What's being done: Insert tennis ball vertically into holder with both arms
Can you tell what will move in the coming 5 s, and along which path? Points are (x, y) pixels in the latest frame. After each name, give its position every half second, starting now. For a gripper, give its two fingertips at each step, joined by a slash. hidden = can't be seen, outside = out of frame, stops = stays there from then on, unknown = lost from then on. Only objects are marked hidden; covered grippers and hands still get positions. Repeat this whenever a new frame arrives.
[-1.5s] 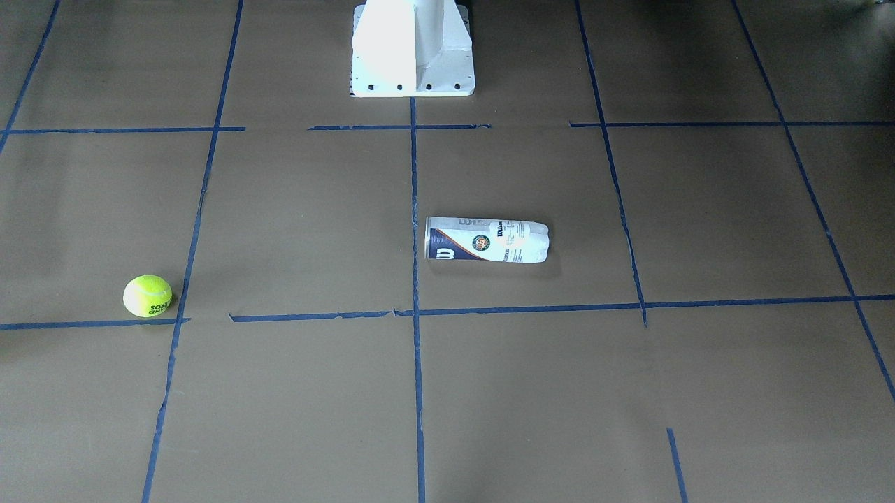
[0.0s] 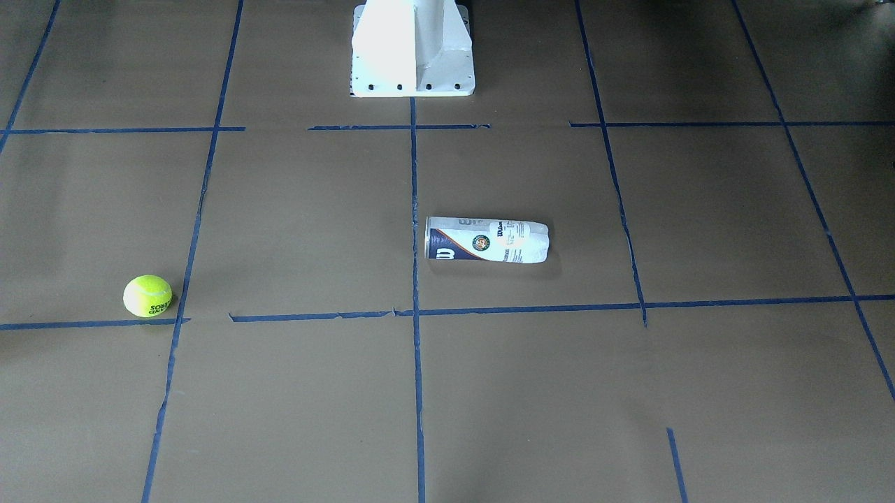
robot's left gripper: outside outside outside outside/(880, 179) (857, 212)/(800, 192) (688, 224)/(638, 189) (545, 227)/(510, 183) (481, 250)/(462, 204) (452, 251)/(444, 208) (442, 249)/(440, 209) (440, 254)/(439, 216)

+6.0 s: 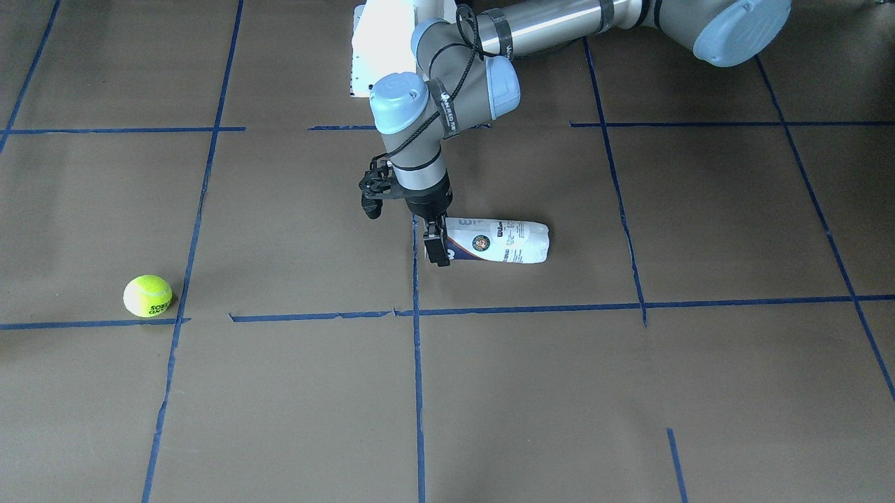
white tennis ball can: (487, 240) (469, 233) (452, 226) (435, 219) (420, 220) (405, 221) (397, 222) (405, 224) (412, 225) stops
robot's left gripper: (444, 268)/(443, 231) (446, 270)/(445, 238) (433, 265)/(432, 239) (404, 246)/(394, 221) (373, 221)/(346, 194) (390, 227)/(357, 199) (406, 237)/(373, 211) (423, 239)/(390, 213) stops
robot's right gripper: outside outside outside outside outside outside (18, 248)/outside (100, 264)/(40, 274) (140, 275)/(83, 286) (168, 281)/(113, 293) (178, 294)/(123, 304)

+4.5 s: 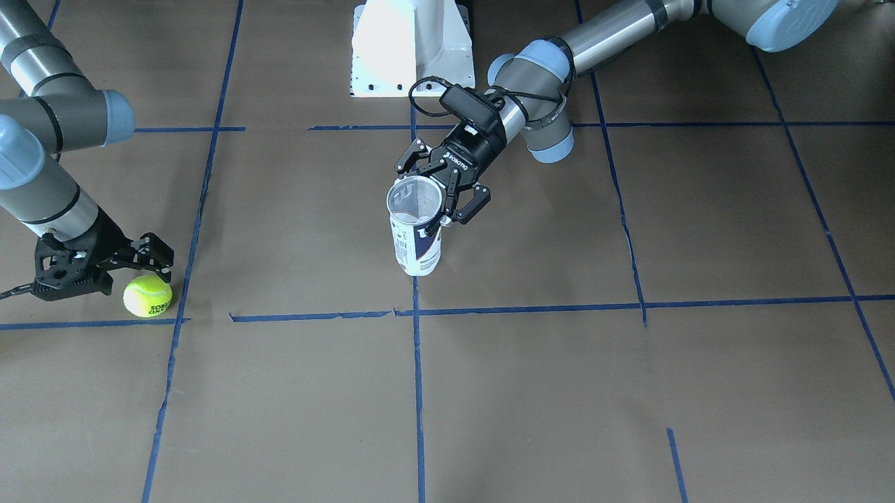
yellow tennis ball: (148, 296) (148, 296) (190, 262) (252, 211) (315, 174) (376, 168) (403, 183) (410, 208) (416, 234) hidden hidden
robot's right gripper: (169, 282)/(114, 293) (178, 294)/(123, 305) (176, 296)/(135, 305) (245, 246)/(202, 253) (349, 172)/(305, 179) (415, 168)/(371, 174) (435, 183)/(391, 187) (437, 185)/(394, 189) (442, 183)/(388, 187) (421, 191)/(360, 195) (237, 245)/(169, 251)

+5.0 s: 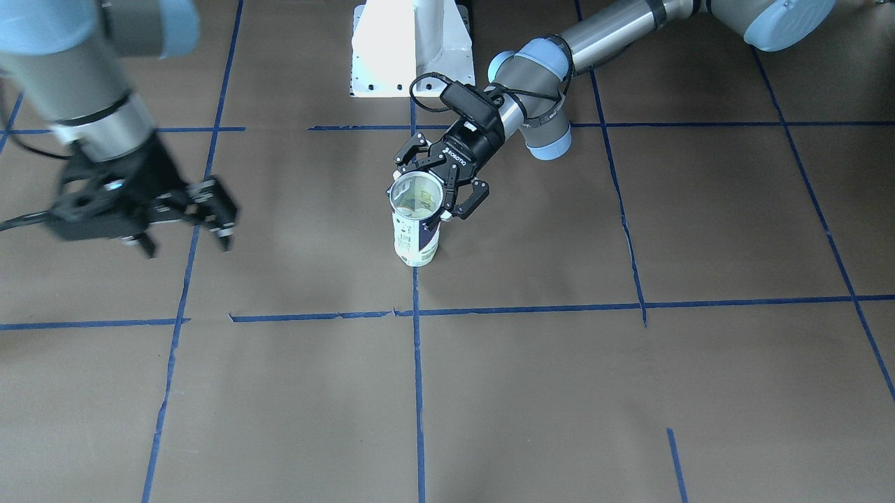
yellow tennis ball: hidden hidden hidden hidden hidden hidden hidden hidden (95, 235) (195, 215) (299, 195)
robot's right gripper: (225, 248)/(157, 254) (0, 316)/outside outside outside outside outside outside outside (119, 240)/(75, 248) (345, 159)/(305, 163) (427, 167)/(388, 165)

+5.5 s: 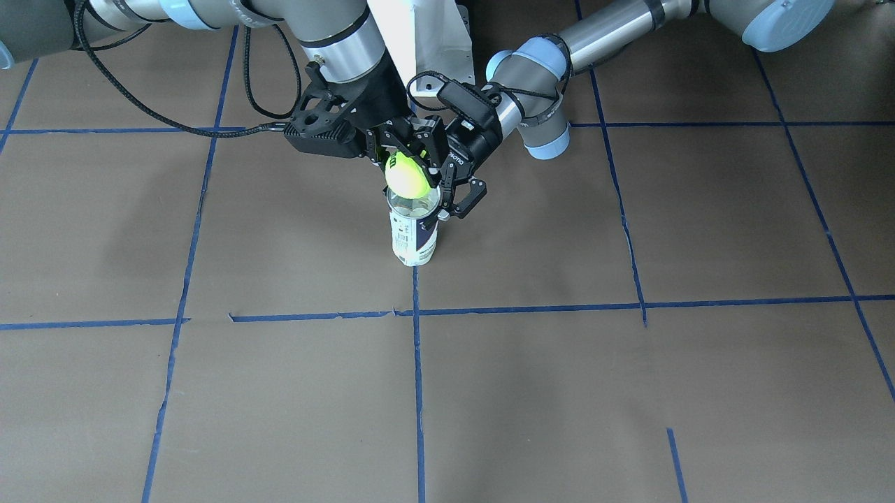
yellow tennis ball: (408, 173) (412, 187) (414, 202) (416, 218) stops
robot's left gripper: (421, 232)/(385, 202) (423, 232)/(386, 202) (422, 232)/(386, 202) (422, 228)/(385, 197) (424, 214)/(379, 176) (437, 192)/(390, 153) (476, 222)/(425, 190) (606, 288)/(543, 265) (720, 322)/(656, 305) (838, 294)/(776, 285) outside/(883, 237)
robot's right gripper: (435, 185)/(396, 179) (432, 187)/(393, 180) (435, 183)/(381, 175) (410, 174)/(357, 167) (345, 181)/(293, 173) (248, 203)/(196, 194) (148, 228)/(92, 221) (65, 235)/(4, 230) (3, 232)/outside outside outside

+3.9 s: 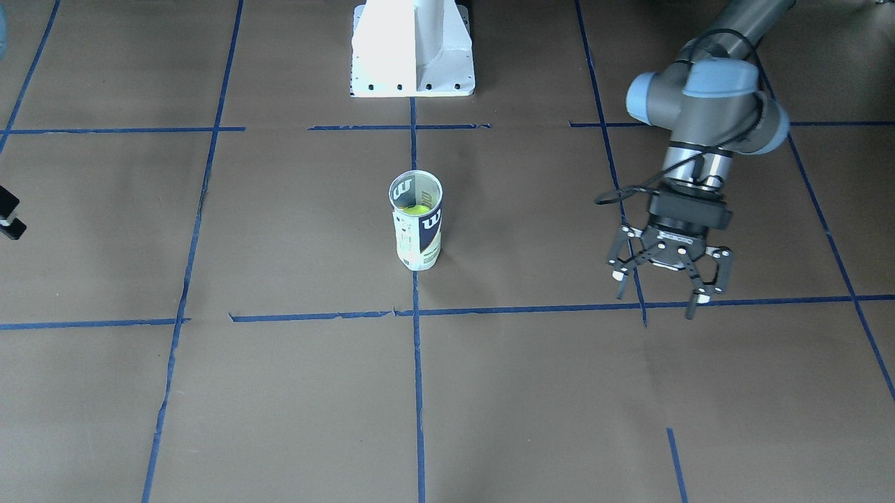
robot's left gripper: (686, 320)/(622, 301) (801, 306)/(739, 295) outside/(856, 254) outside outside outside outside outside outside stops
robot's right gripper: (21, 234)/outside outside outside outside outside outside outside outside outside outside outside

